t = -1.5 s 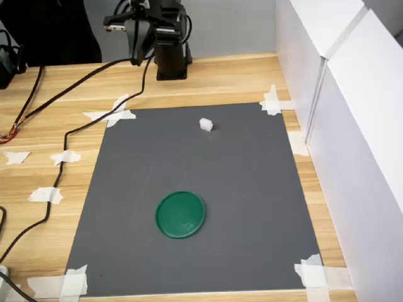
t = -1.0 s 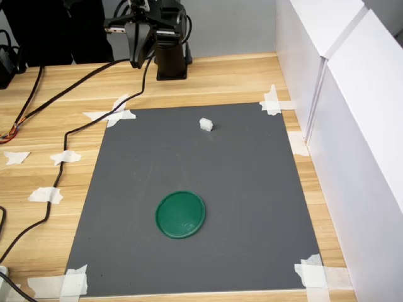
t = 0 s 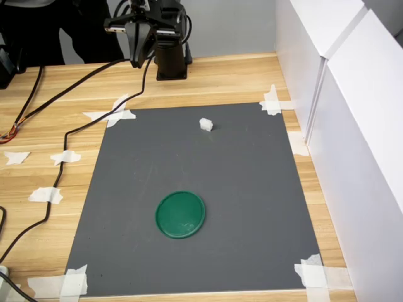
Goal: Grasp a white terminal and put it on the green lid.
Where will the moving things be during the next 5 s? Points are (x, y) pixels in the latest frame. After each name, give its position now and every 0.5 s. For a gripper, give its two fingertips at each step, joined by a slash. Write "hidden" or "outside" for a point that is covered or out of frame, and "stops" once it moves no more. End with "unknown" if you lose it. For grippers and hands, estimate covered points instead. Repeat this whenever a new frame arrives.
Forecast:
gripper: (137, 66)/(137, 66) (141, 73)/(141, 73) (146, 62)/(146, 62) (168, 51)/(151, 55) (180, 59)/(144, 69) (185, 63)/(147, 74) (207, 78)/(172, 90) (214, 101)/(181, 110) (211, 111)/(178, 120) (208, 120)/(175, 127) (213, 118)/(180, 126)

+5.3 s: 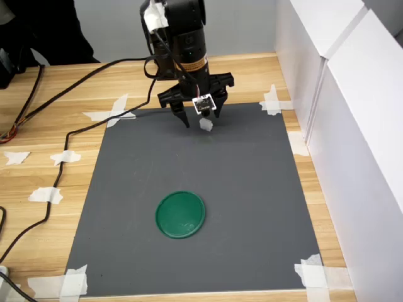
white terminal: (206, 125) (206, 125) (206, 125) (206, 125) (207, 126) (205, 134) (178, 186) (180, 197) (181, 206) stops
gripper: (218, 114)/(185, 124) (224, 109)/(192, 121) (221, 116)/(189, 126) (221, 117)/(190, 127) (211, 121)/(200, 125) (203, 131)/(198, 133) (179, 181)/(173, 182) (183, 201)/(176, 204) (190, 200)/(158, 208) (107, 120)/(107, 120) (139, 74)/(139, 74)

